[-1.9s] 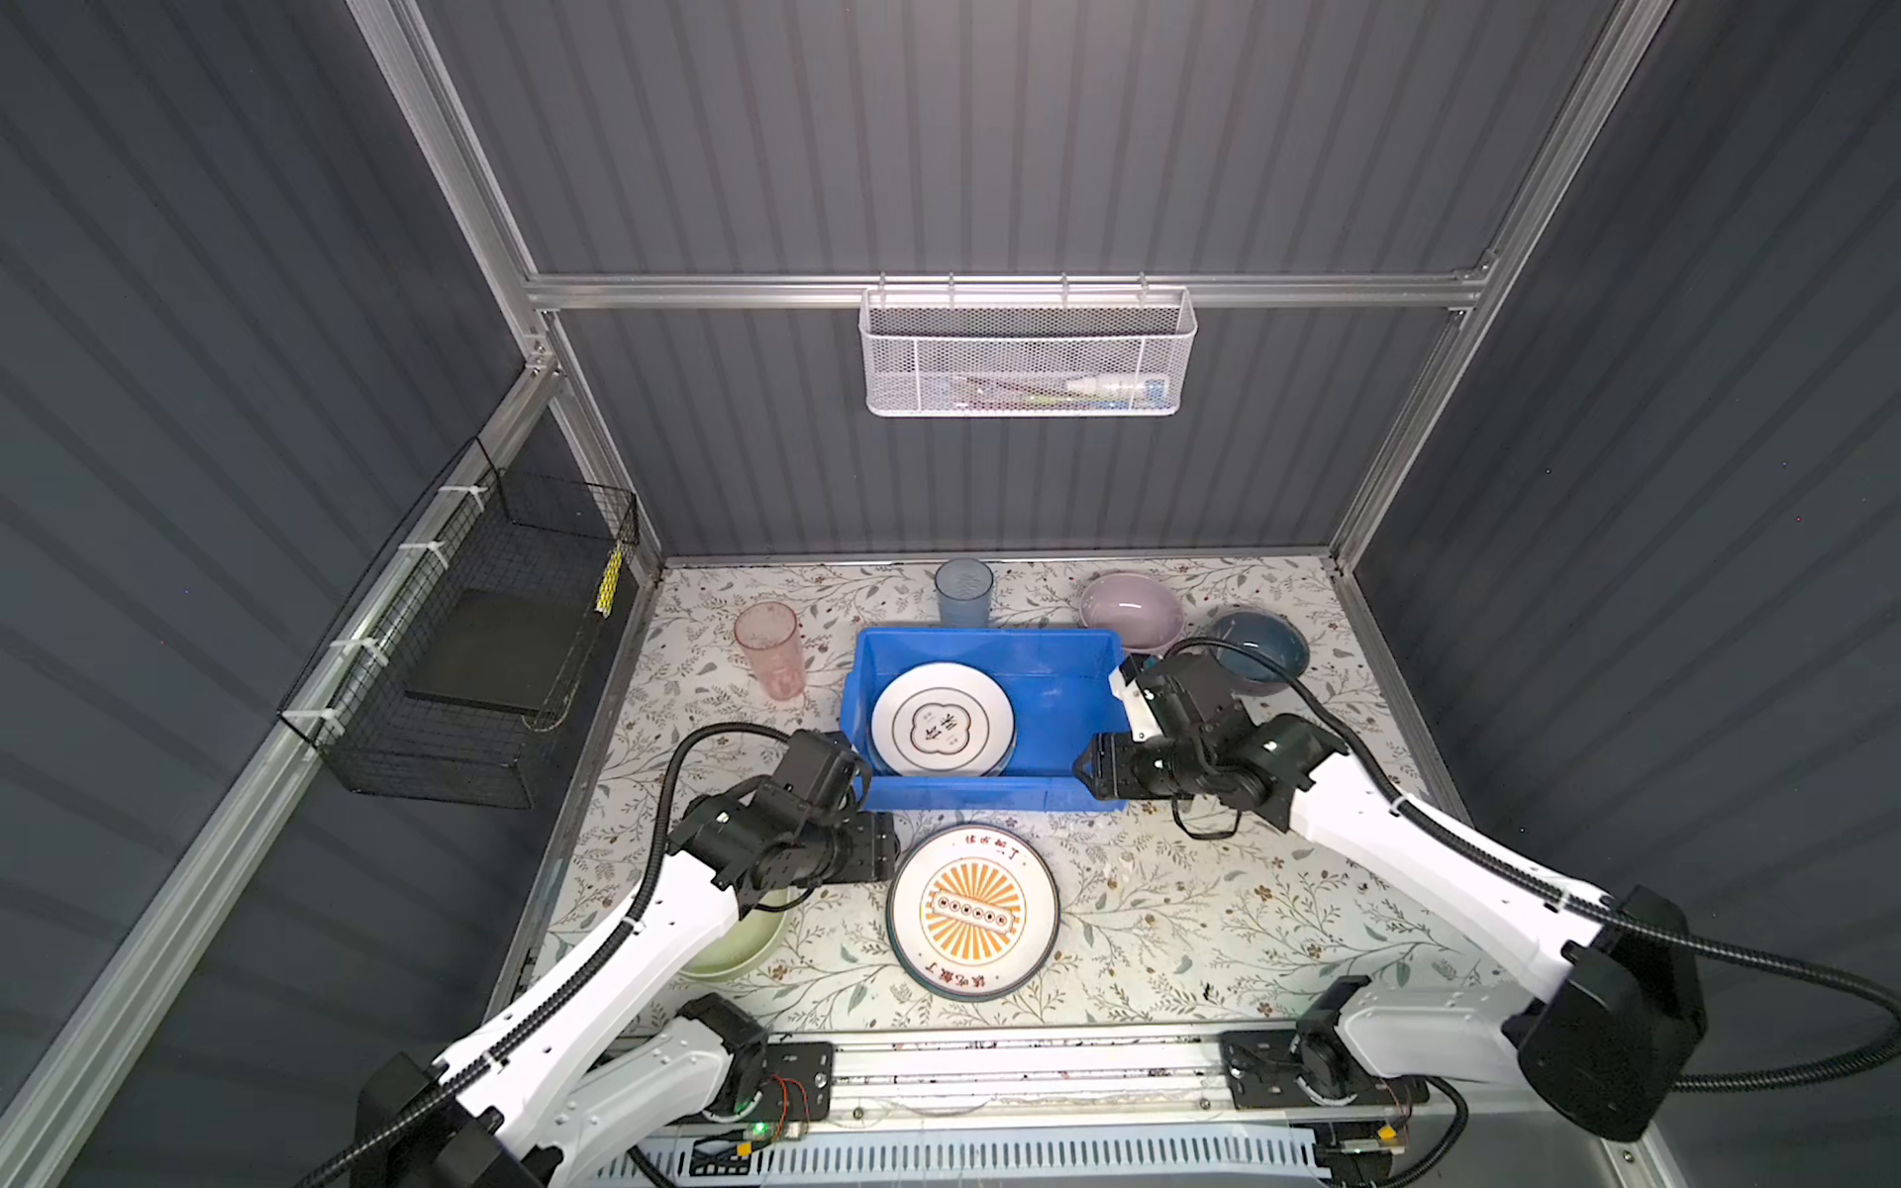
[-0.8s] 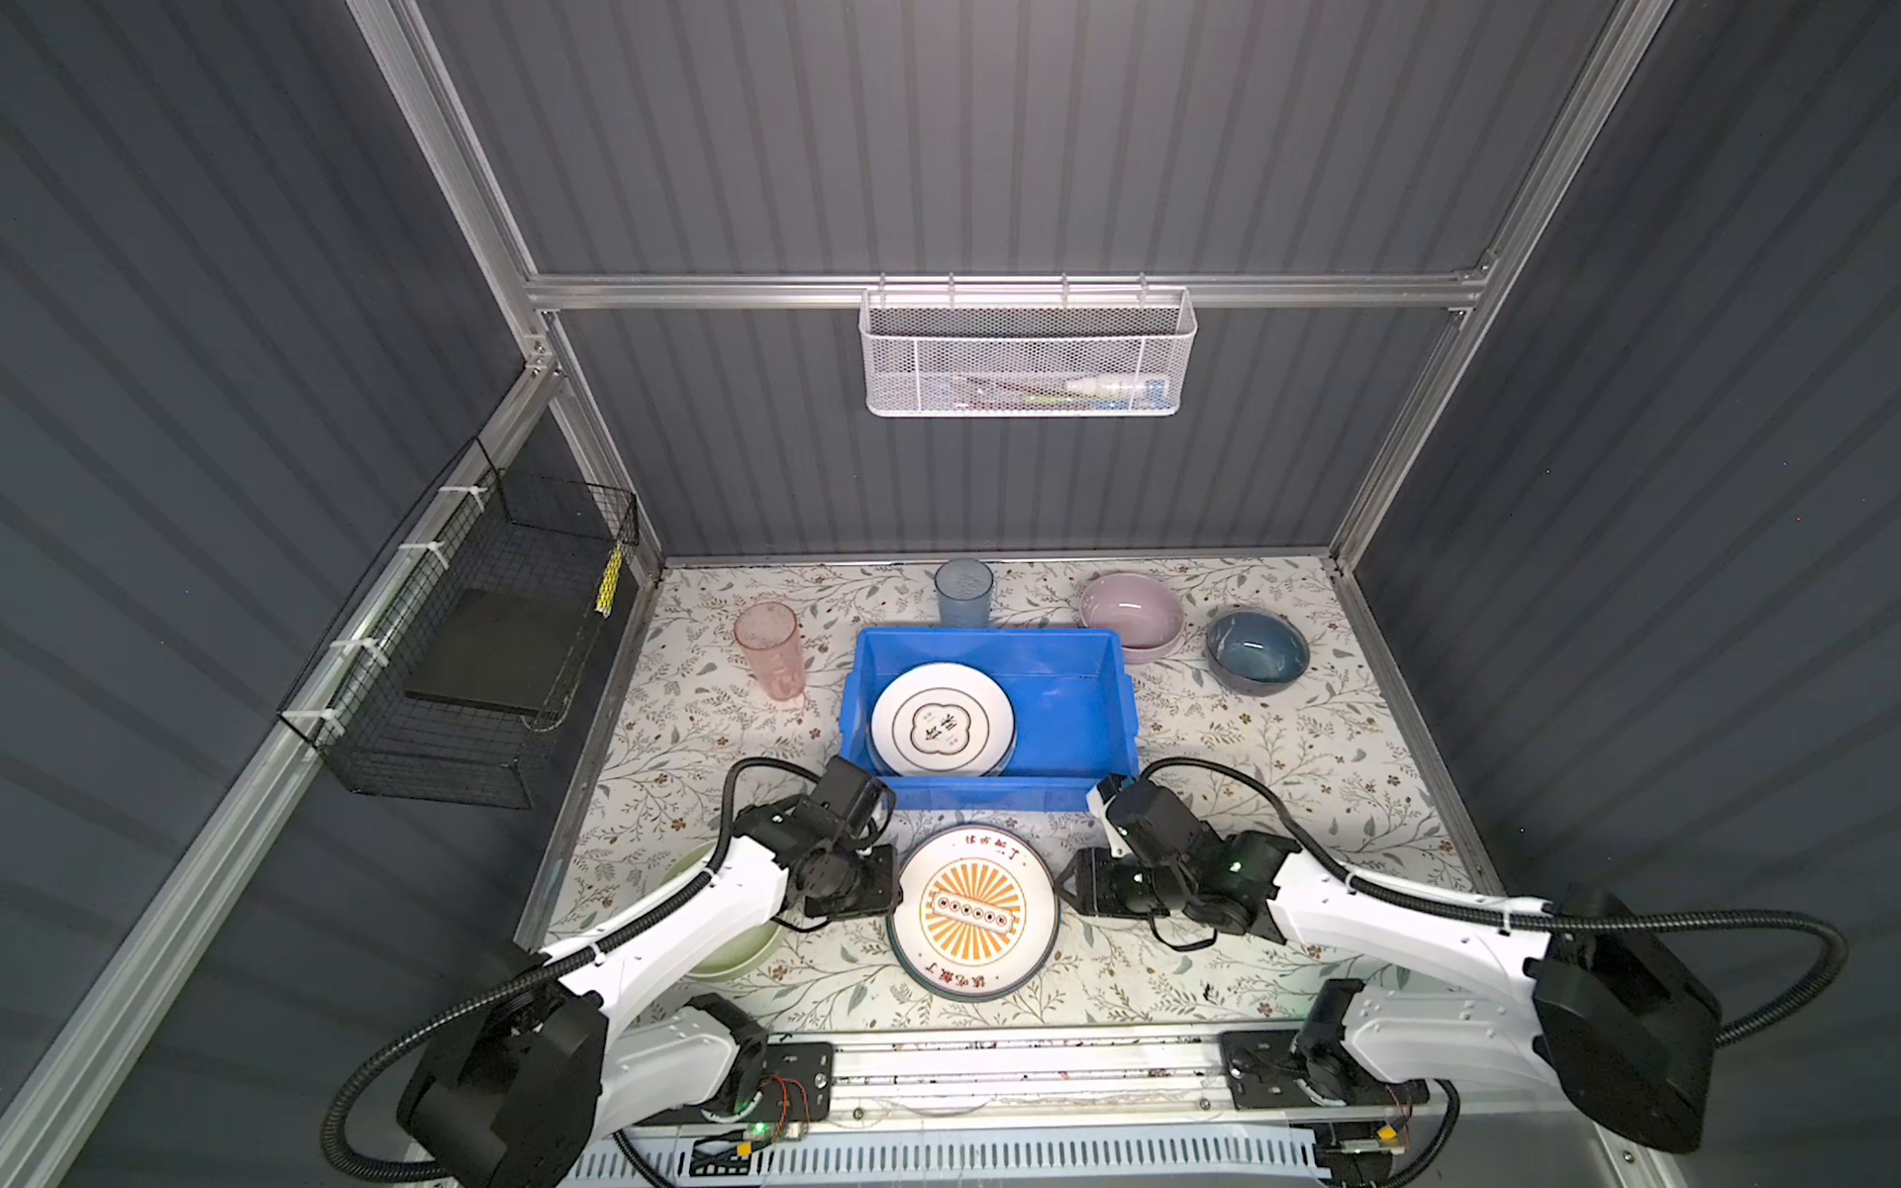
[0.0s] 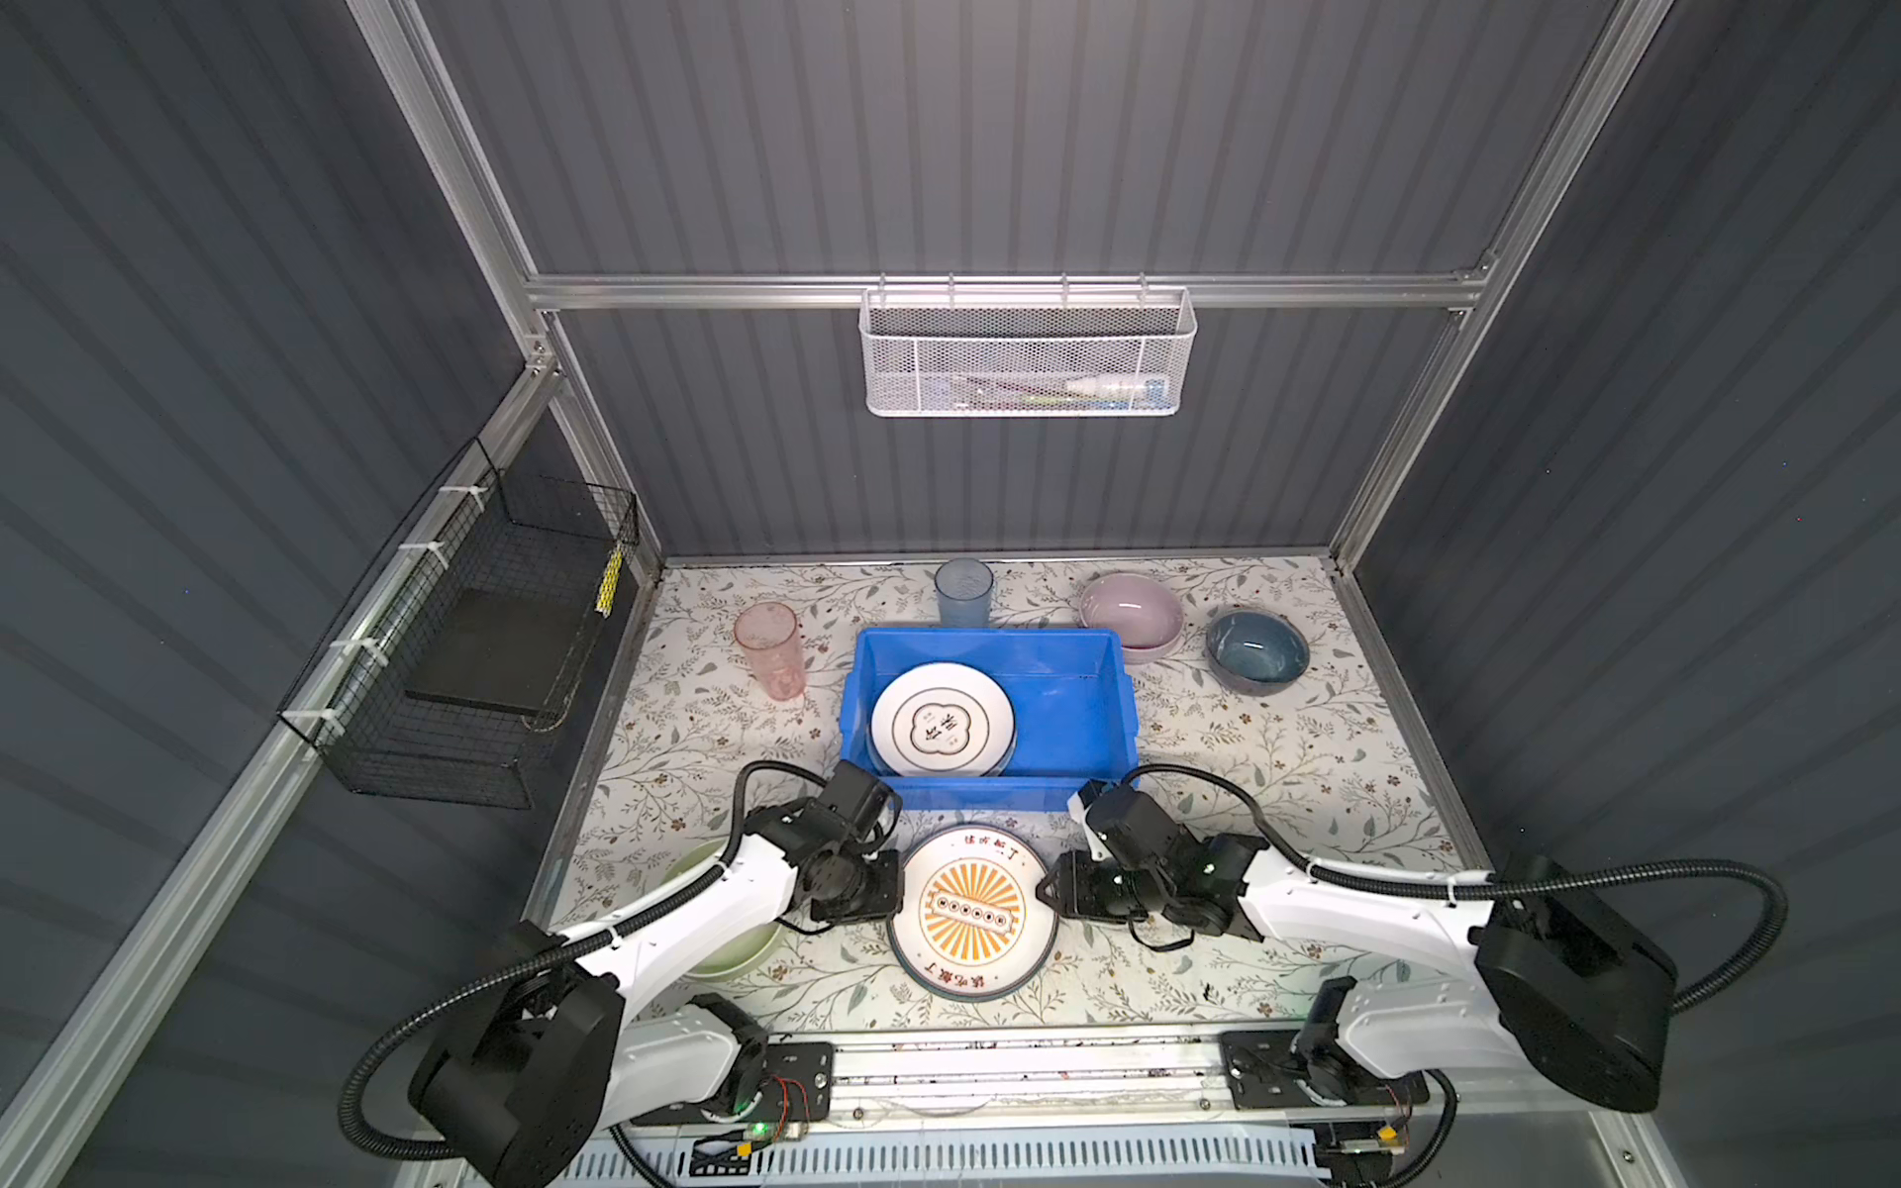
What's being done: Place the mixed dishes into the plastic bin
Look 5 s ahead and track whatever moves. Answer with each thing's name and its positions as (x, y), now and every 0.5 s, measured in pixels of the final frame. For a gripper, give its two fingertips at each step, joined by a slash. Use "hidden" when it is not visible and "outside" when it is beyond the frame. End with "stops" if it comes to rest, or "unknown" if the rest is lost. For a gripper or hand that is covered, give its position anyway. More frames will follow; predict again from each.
white plate with orange sunburst: (971, 909) (971, 909) (969, 907) (968, 902) (973, 896) (983, 893) (993, 838) (988, 741) (963, 697) (942, 701) (937, 711)
robot's left gripper: (885, 906)/(900, 904) (889, 906)/(900, 905) (889, 906)/(898, 904) (886, 904)/(893, 903) (892, 901)/(894, 901) (884, 888)/(895, 887) (870, 859)/(895, 857) (856, 851)/(889, 848) (849, 849)/(886, 847) stops
robot's right gripper: (1037, 893)/(1061, 896) (1032, 896)/(1055, 899) (1041, 897)/(1055, 899) (1023, 883)/(1036, 884) (1028, 881)/(1032, 881) (1040, 883)/(1044, 883) (1051, 834)/(1054, 835) (1053, 717)/(1056, 717) (1007, 666)/(1010, 666) (985, 689)/(989, 690) (980, 697)/(984, 699)

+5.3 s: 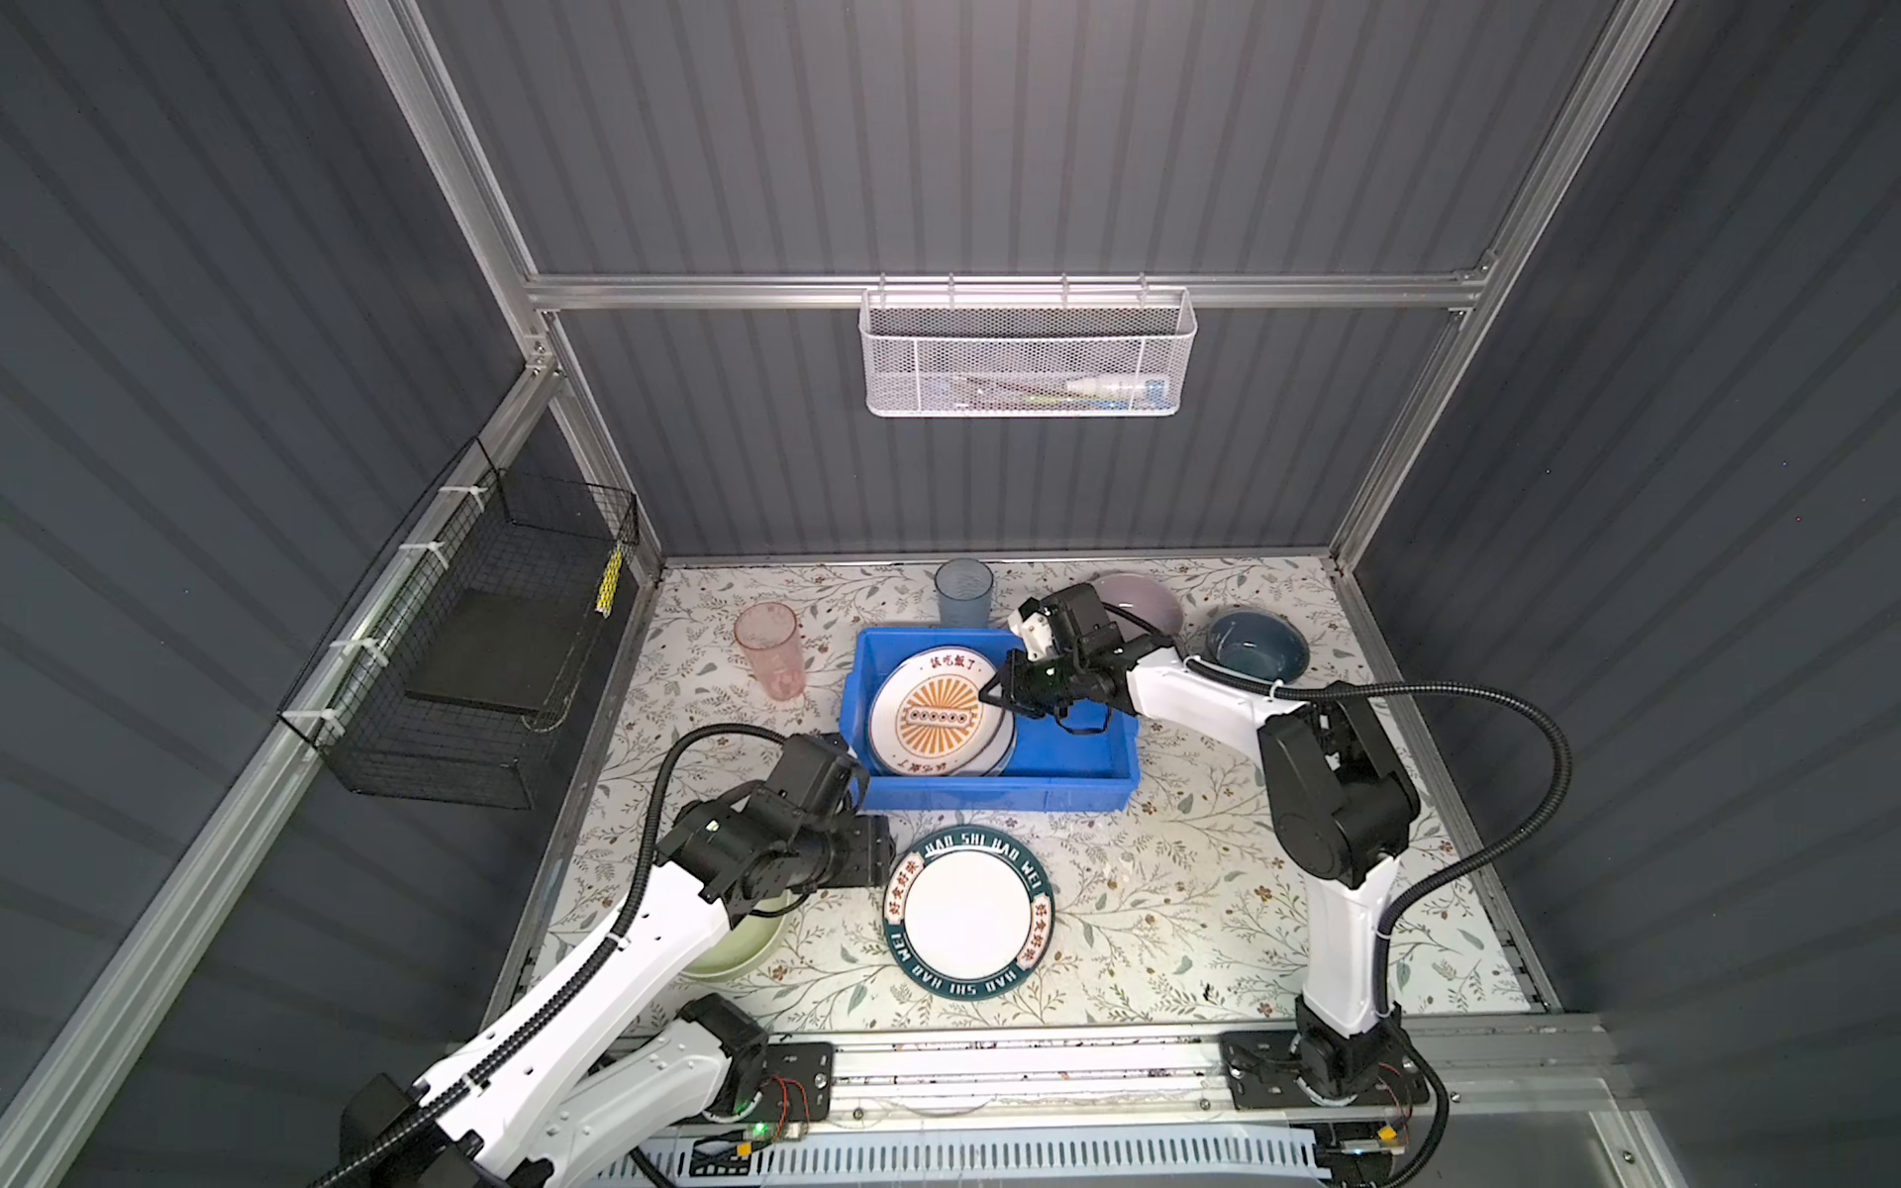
robot's left gripper: (838, 855)/(893, 853) (835, 858)/(892, 856) (836, 859)/(893, 857) (839, 862)/(895, 860) (840, 863)/(897, 861) (847, 873)/(900, 870) (857, 886)/(898, 882) (866, 904)/(896, 901) (879, 907)/(896, 905) (888, 909)/(897, 908) (896, 905)/(903, 904)
robot's right gripper: (977, 697)/(985, 700) (978, 707)/(997, 713) (985, 715)/(1009, 722) (984, 711)/(1012, 719) (991, 699)/(1023, 707) (1039, 724)/(1075, 729) (1077, 822)/(1112, 826) (1057, 886)/(1088, 886) (1035, 897)/(1061, 899) (1021, 895)/(1040, 898) (1030, 895)/(1041, 897)

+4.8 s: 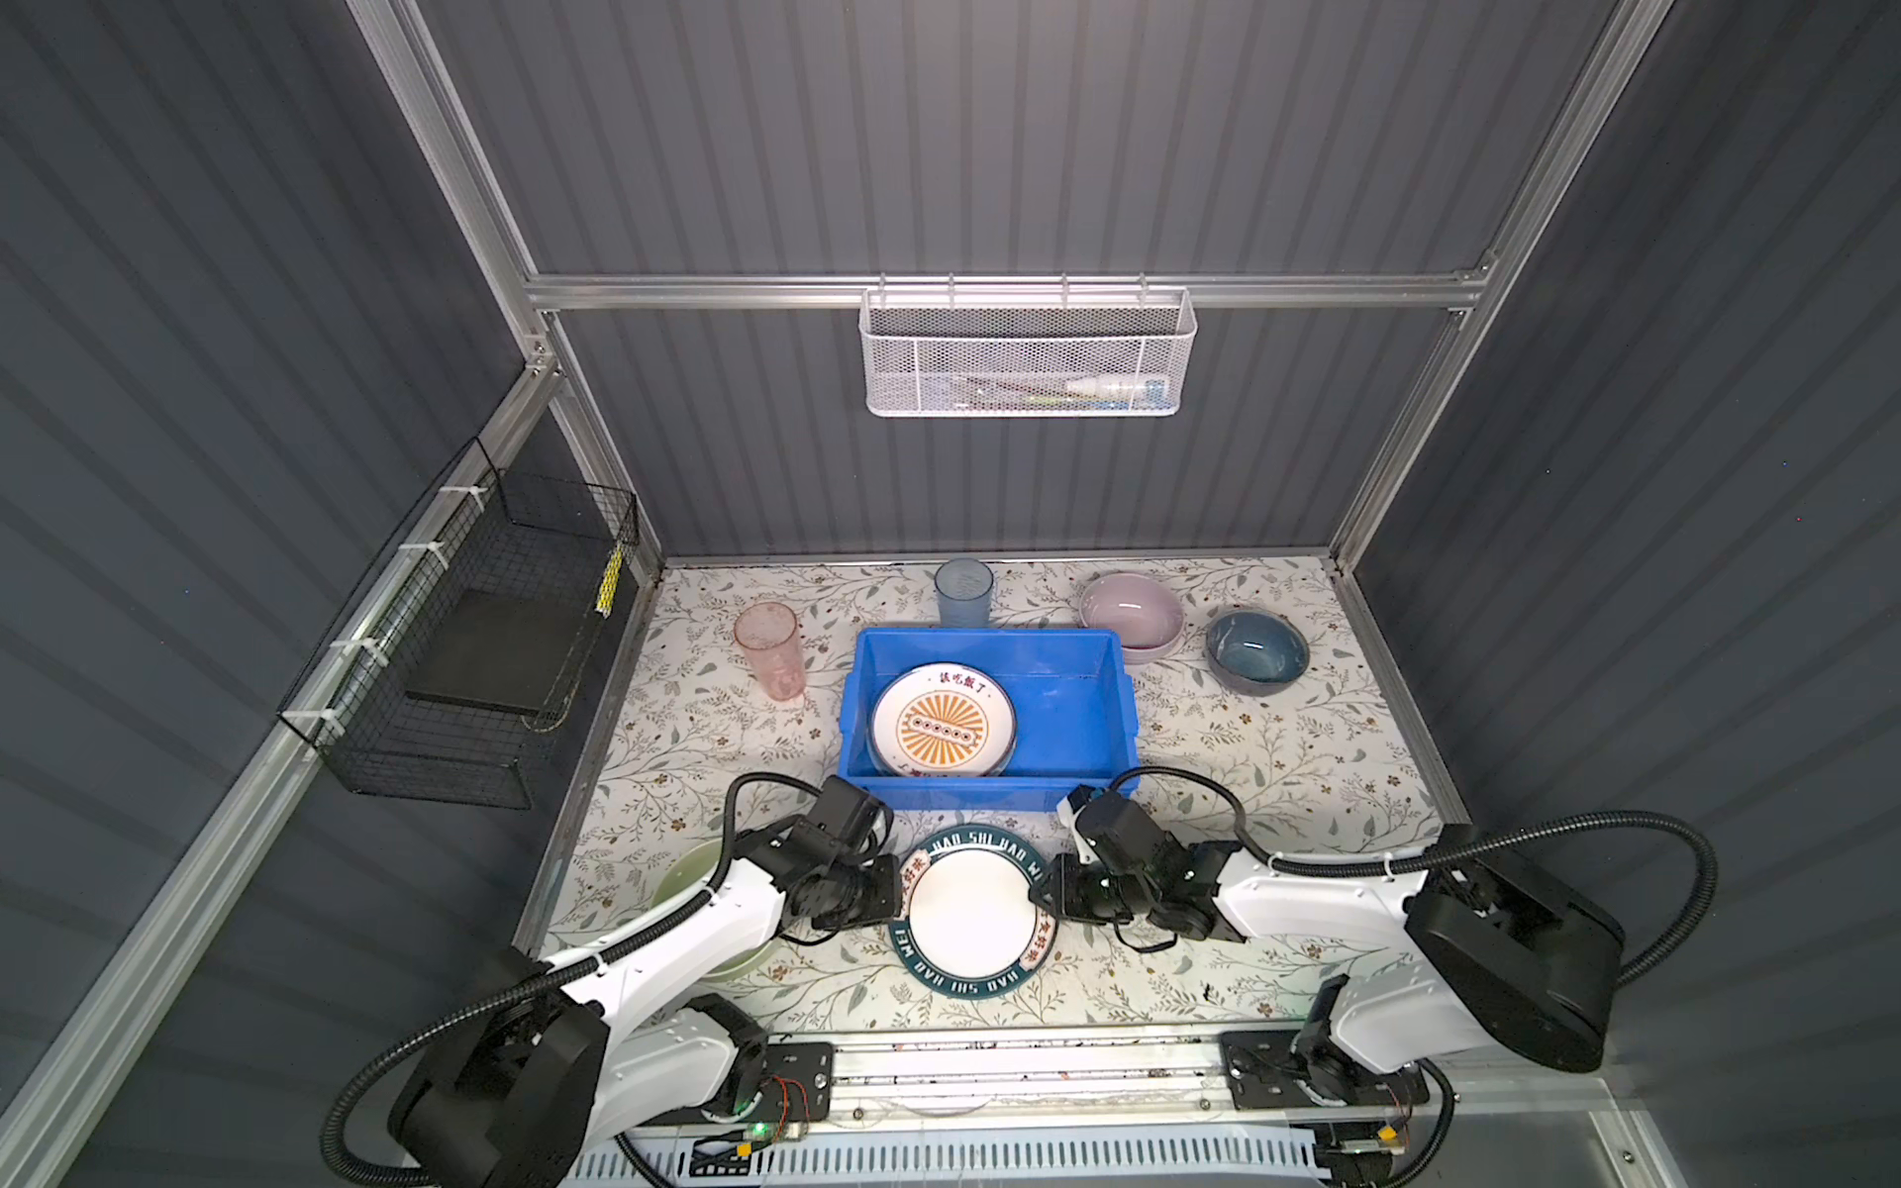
white plate with dark green rim: (971, 909) (971, 904) (977, 906) (1000, 851) (1022, 796) (1007, 744) (982, 702) (968, 711) (947, 716) stops
robot's left gripper: (893, 907)/(901, 905) (899, 905)/(907, 904) (880, 909)/(902, 905) (859, 877)/(900, 872) (828, 857)/(886, 850) (813, 843)/(884, 838) (802, 842)/(879, 838) stops
robot's right gripper: (1028, 896)/(1042, 898) (1031, 885)/(1037, 887) (1032, 883)/(1035, 884) (1054, 861)/(1058, 862) (1093, 789)/(1096, 789) (1068, 686)/(1072, 687) (1030, 682)/(1034, 683) (1009, 691)/(1015, 693) (989, 699)/(998, 703) (984, 703)/(1006, 708) (982, 708)/(1015, 715)

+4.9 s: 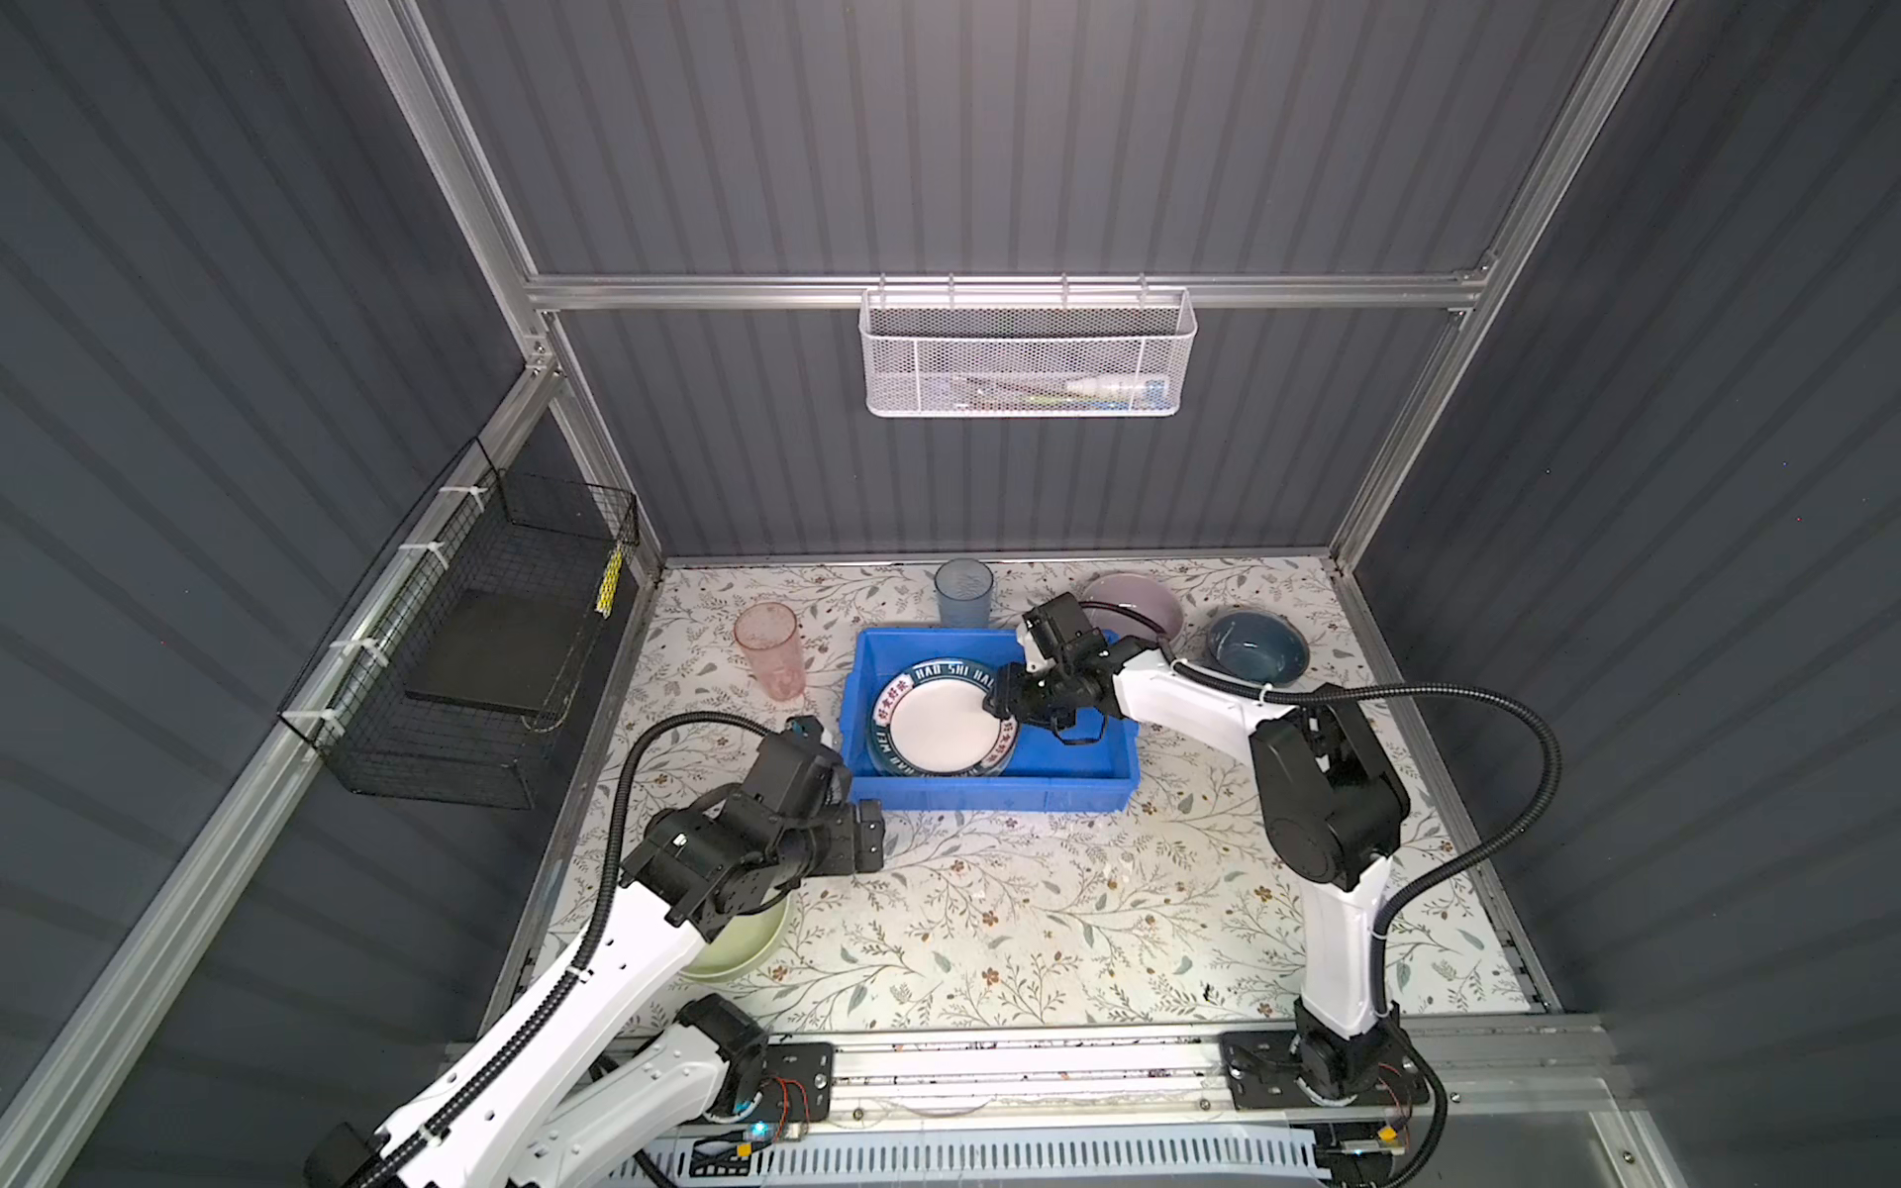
light green bowl: (728, 927) (728, 927) (728, 927) (728, 927) (728, 927) (728, 927) (729, 931) (740, 933) (753, 885) (793, 812) (838, 735)
robot's left gripper: (803, 831)/(882, 828) (802, 832)/(882, 828) (797, 832)/(876, 825) (780, 850)/(858, 834) (749, 884)/(813, 860) (771, 907)/(800, 893) (786, 898)/(795, 894) (799, 890)/(805, 888) (811, 845)/(818, 843) (836, 778)/(843, 778) (889, 716)/(895, 717)
robot's right gripper: (982, 706)/(1014, 713) (976, 714)/(1012, 719) (984, 714)/(1025, 716) (1020, 691)/(1067, 690) (1067, 719)/(1115, 717) (1081, 734)/(1130, 732) (1083, 737)/(1133, 735) (1090, 739)/(1140, 737) (1096, 746)/(1149, 744) (1102, 747)/(1155, 747) (1111, 753)/(1166, 754)

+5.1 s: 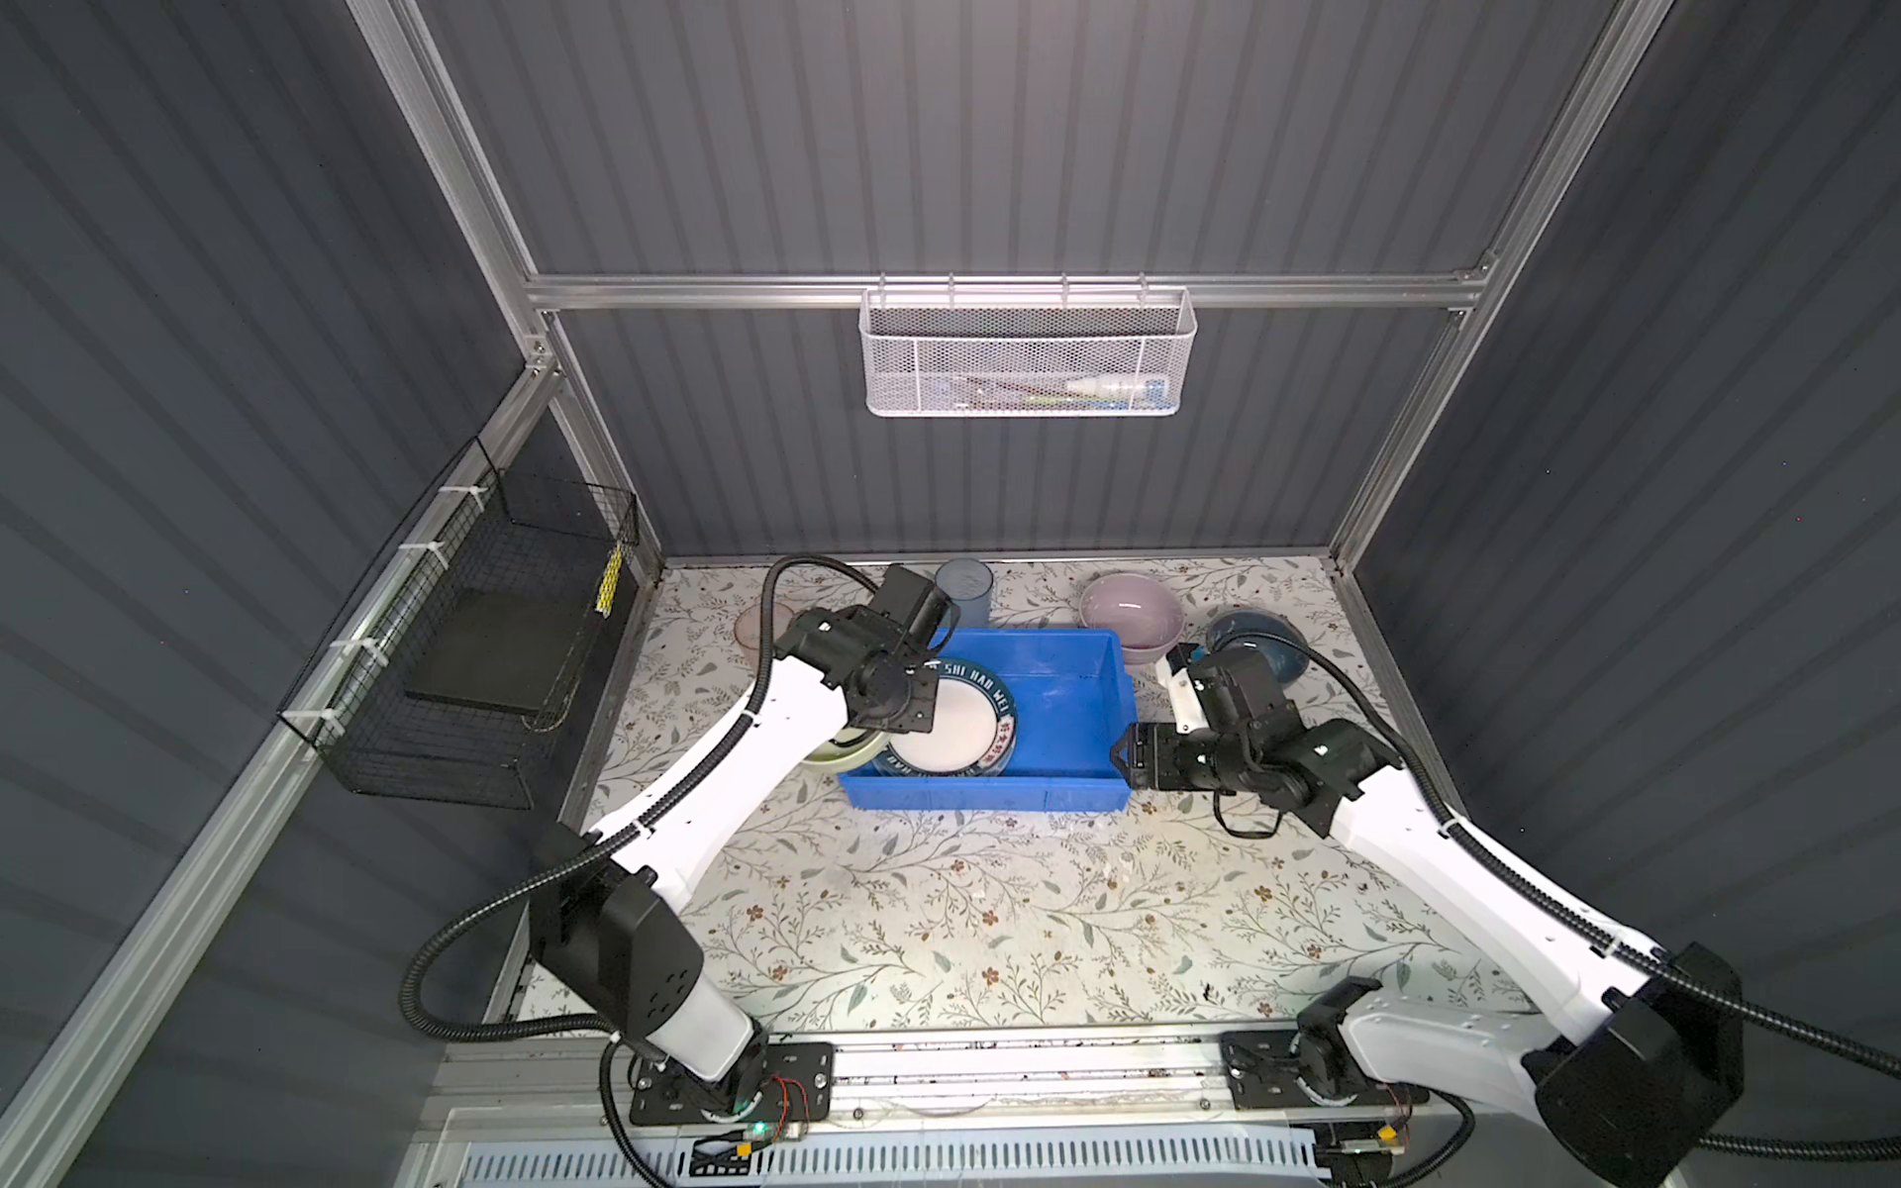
light green bowl: (843, 725) (899, 695) (913, 698) (927, 700) stops
robot's left gripper: (896, 708)/(903, 709) (953, 690)/(959, 691) (977, 706)/(982, 708) (986, 711)/(991, 713) (987, 708)/(1001, 712) (983, 690)/(1013, 698) (897, 688)/(974, 705) (825, 747)/(909, 754) (804, 794)/(887, 793) (795, 805)/(879, 801) (786, 812)/(871, 808)
robot's right gripper: (1113, 754)/(1167, 755) (1124, 760)/(1181, 761) (1137, 774)/(1195, 777) (1138, 779)/(1196, 782) (1142, 776)/(1200, 780) (1146, 762)/(1204, 769) (1170, 713)/(1226, 730) (1166, 665)/(1217, 686) (1160, 633)/(1199, 657) (1152, 636)/(1180, 660) (1141, 640)/(1163, 663)

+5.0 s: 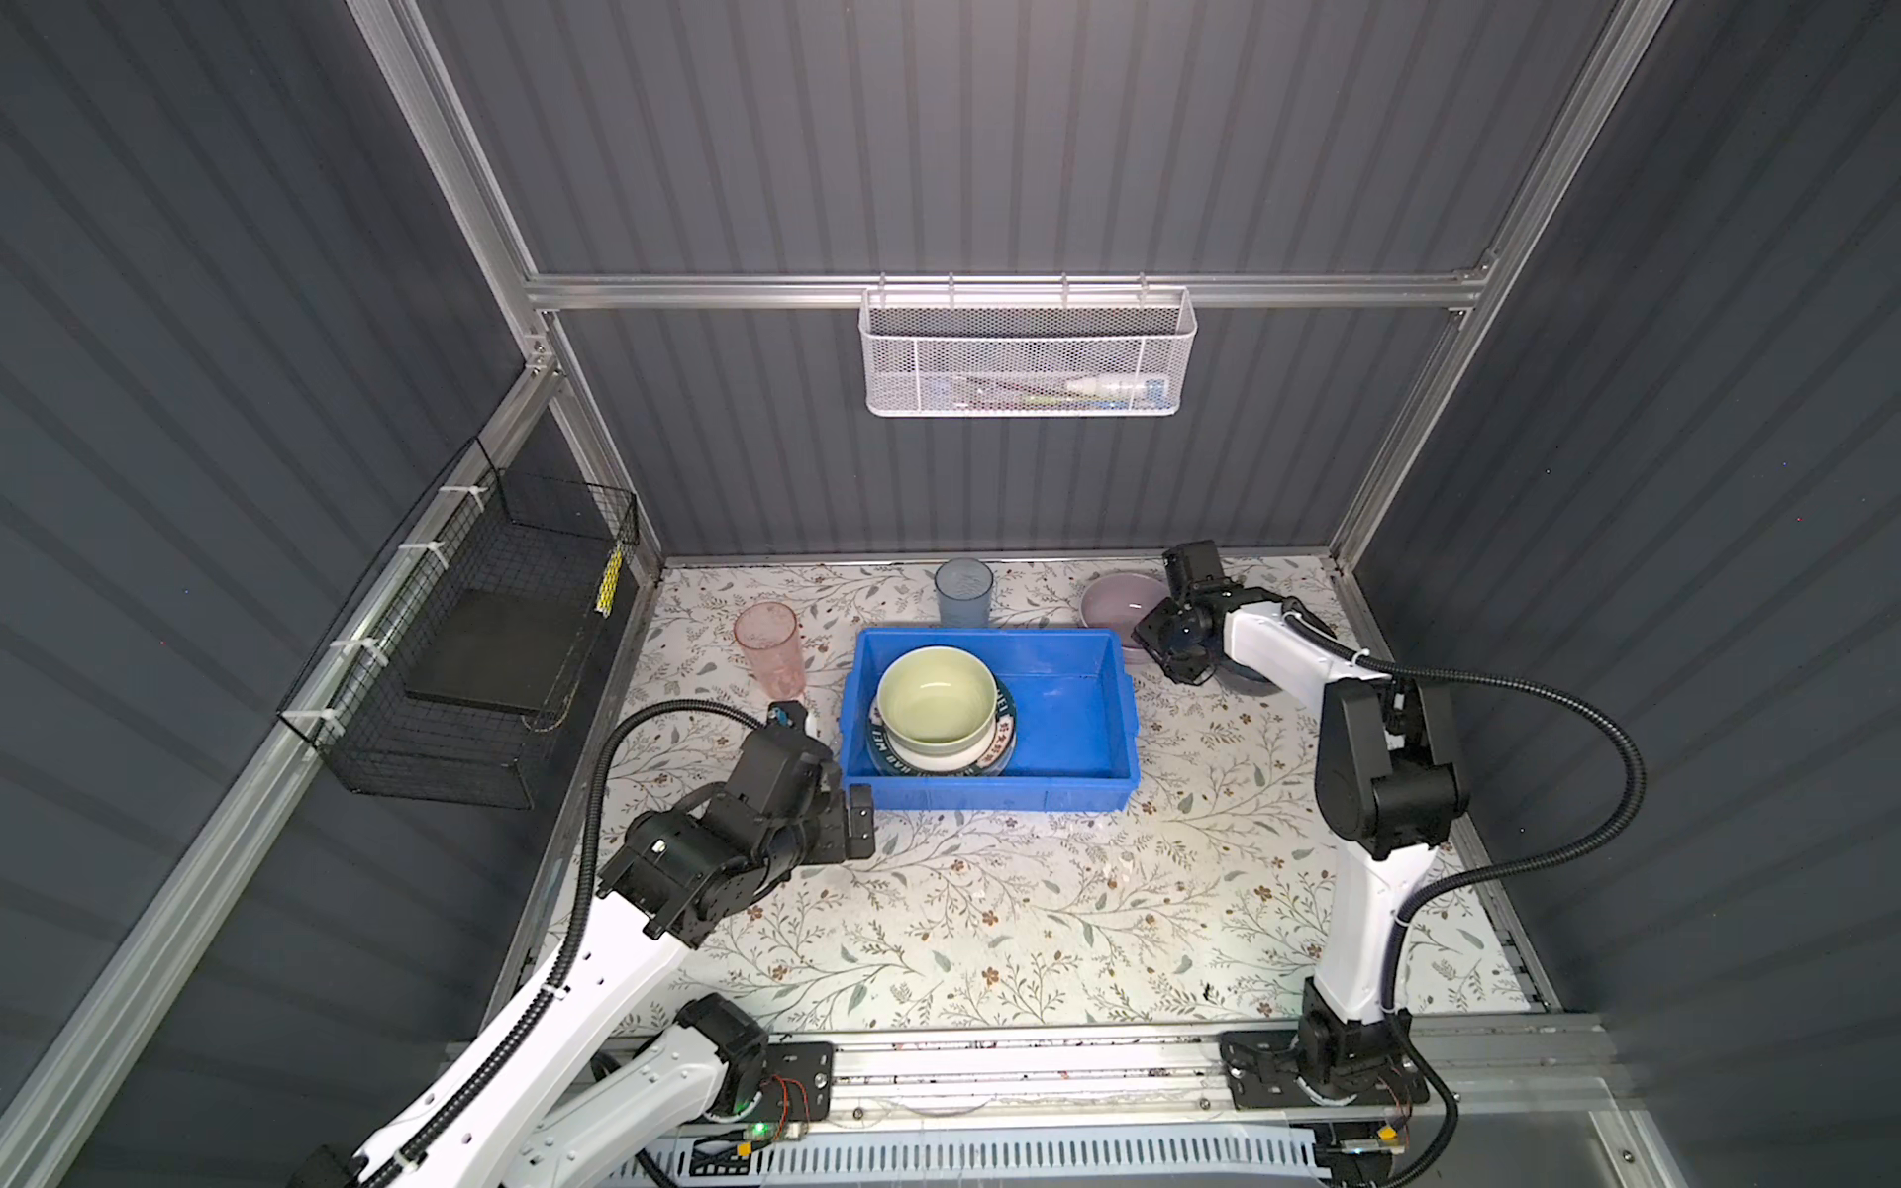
pink bowl: (1129, 612) (1129, 612) (1120, 609) (1120, 606) (1129, 552) (1089, 571) (995, 606) (962, 637) (936, 665) (936, 678) (936, 682)
robot's right gripper: (1141, 639)/(1163, 663) (1137, 647)/(1152, 665) (1145, 660)/(1149, 664) (1148, 653)/(1151, 657) (1163, 589)/(1166, 592) (1139, 575)/(1144, 577) (1045, 610)/(1050, 610) (996, 644)/(1001, 644) (983, 665)/(989, 665) (984, 683)/(989, 683) (983, 688)/(989, 688)

